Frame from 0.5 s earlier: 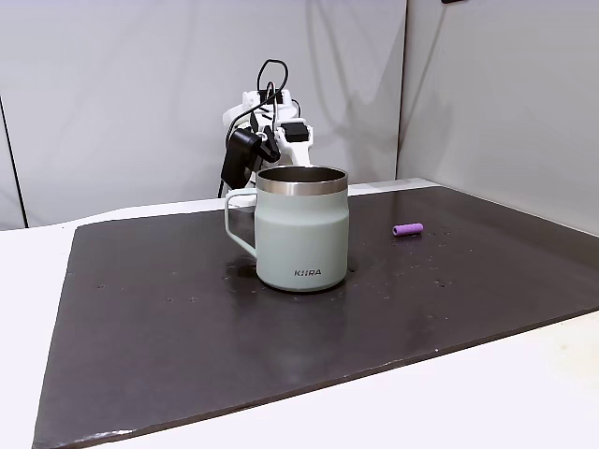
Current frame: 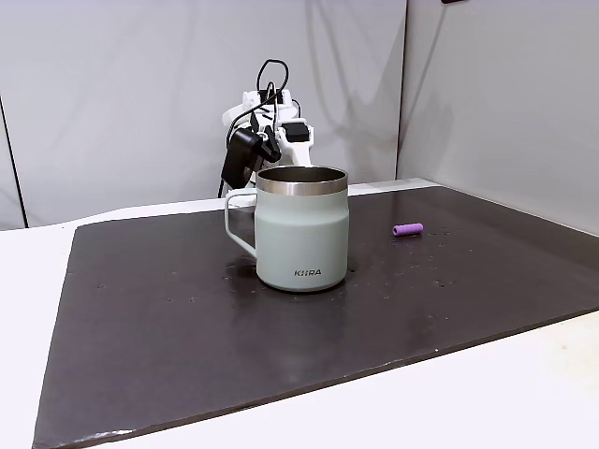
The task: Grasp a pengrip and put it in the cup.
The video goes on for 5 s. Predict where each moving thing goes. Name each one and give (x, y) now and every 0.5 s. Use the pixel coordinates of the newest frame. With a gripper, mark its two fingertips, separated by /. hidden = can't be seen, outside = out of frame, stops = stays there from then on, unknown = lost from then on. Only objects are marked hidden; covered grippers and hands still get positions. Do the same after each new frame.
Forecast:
purple pen grip: (408, 229) (408, 229) (408, 229) (408, 229) (408, 229) (408, 229) (407, 229) (406, 228) (399, 199) (357, 136) (291, 116)
white robot gripper: (305, 189)/(301, 191) (323, 176)/(318, 177) (341, 163)/(335, 164) (392, 162)/(385, 163) (423, 189)/(405, 187) (418, 219)/(401, 213) (413, 232)/(398, 225) (410, 231)/(400, 226) (402, 202)/(395, 198) (360, 138)/(353, 135) (293, 118)/(288, 115)

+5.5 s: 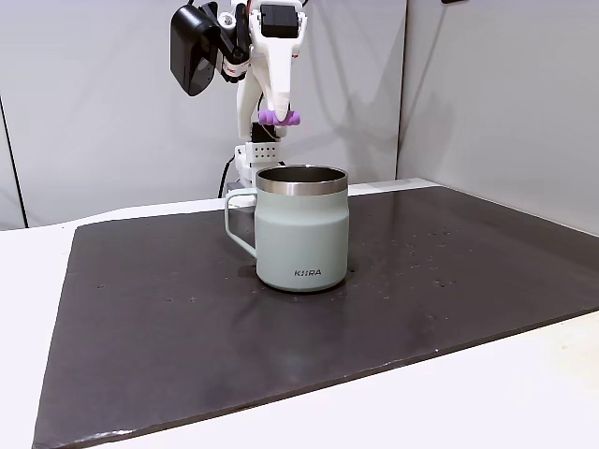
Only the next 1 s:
white robot gripper: (282, 119)/(278, 117) (286, 117)/(282, 116) (295, 121)/(285, 135)

